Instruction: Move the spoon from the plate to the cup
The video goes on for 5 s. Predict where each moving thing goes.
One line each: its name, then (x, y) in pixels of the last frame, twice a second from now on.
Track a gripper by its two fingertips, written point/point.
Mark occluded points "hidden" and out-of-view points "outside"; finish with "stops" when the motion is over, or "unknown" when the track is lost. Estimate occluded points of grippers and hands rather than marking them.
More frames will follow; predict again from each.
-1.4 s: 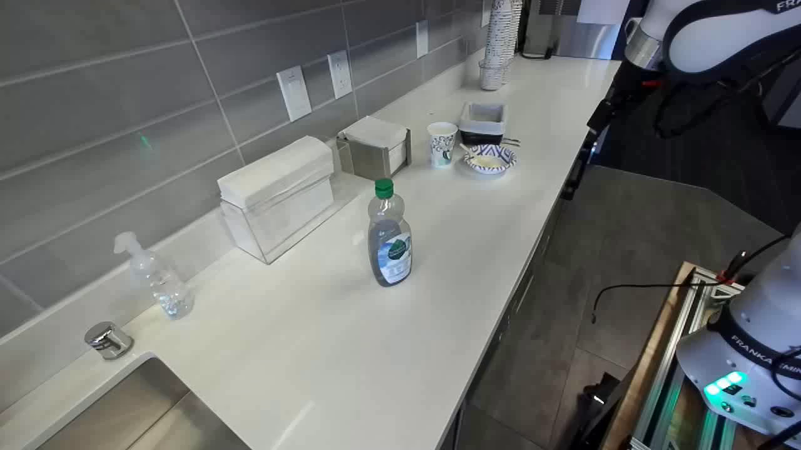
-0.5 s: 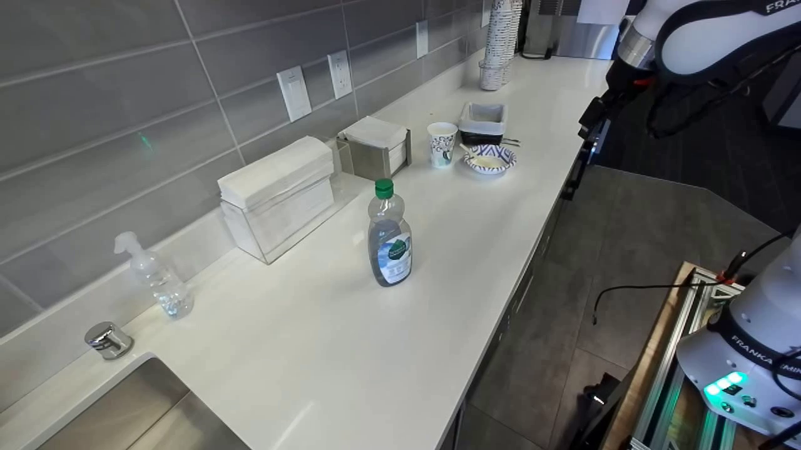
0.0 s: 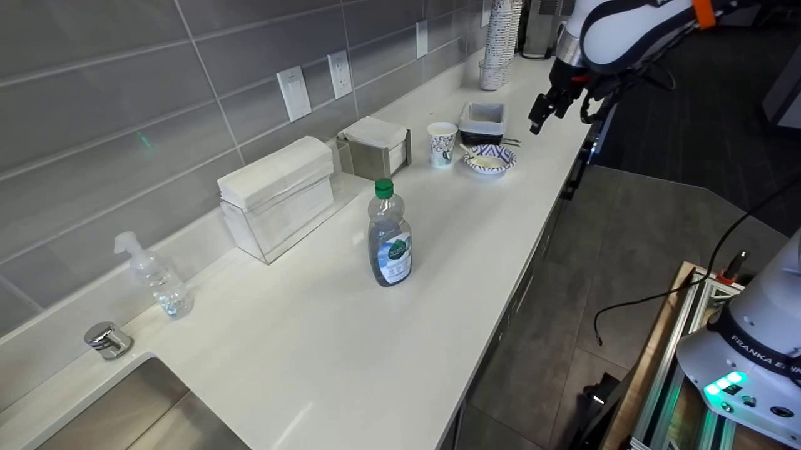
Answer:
white plastic spoon: (479, 156) (479, 156) (479, 156) (479, 156) (479, 156) (479, 156) (479, 156) (479, 156) (480, 154) (485, 142) (481, 127)
gripper: (558, 116)/(535, 132) (519, 122)/(497, 134) (497, 130)/(475, 140) (494, 134)/(474, 144) (487, 135)/(469, 144) (473, 142)/(463, 147) (466, 144)/(457, 148) (465, 147)/(460, 150) (463, 145)/(461, 146) (467, 129)/(464, 130) (476, 102)/(474, 103)

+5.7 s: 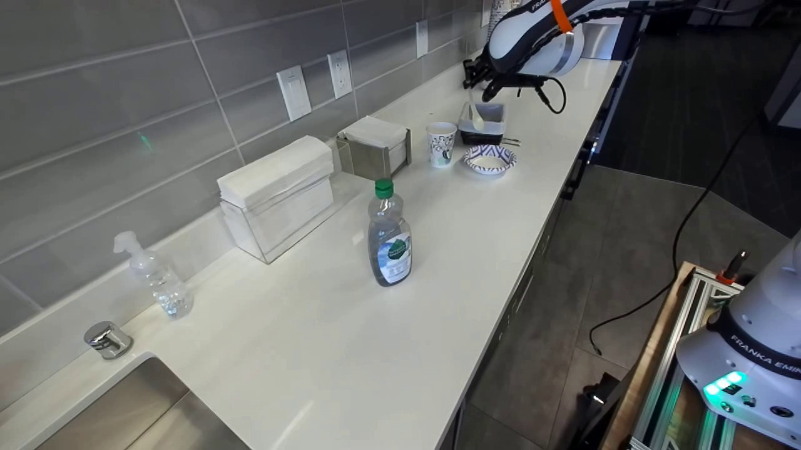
white plastic spoon: (474, 109) (467, 102) (449, 98) (438, 106) (434, 116) (436, 127) (437, 133) stops
gripper: (468, 86)/(465, 86) (467, 77)/(464, 77) (452, 72)/(449, 71) (440, 80)/(436, 79) (439, 90)/(435, 90) (439, 102)/(435, 102) (436, 110)/(432, 111) (437, 111)/(434, 112) (441, 111)/(436, 112) (449, 108)/(428, 110) (488, 92)/(458, 98)

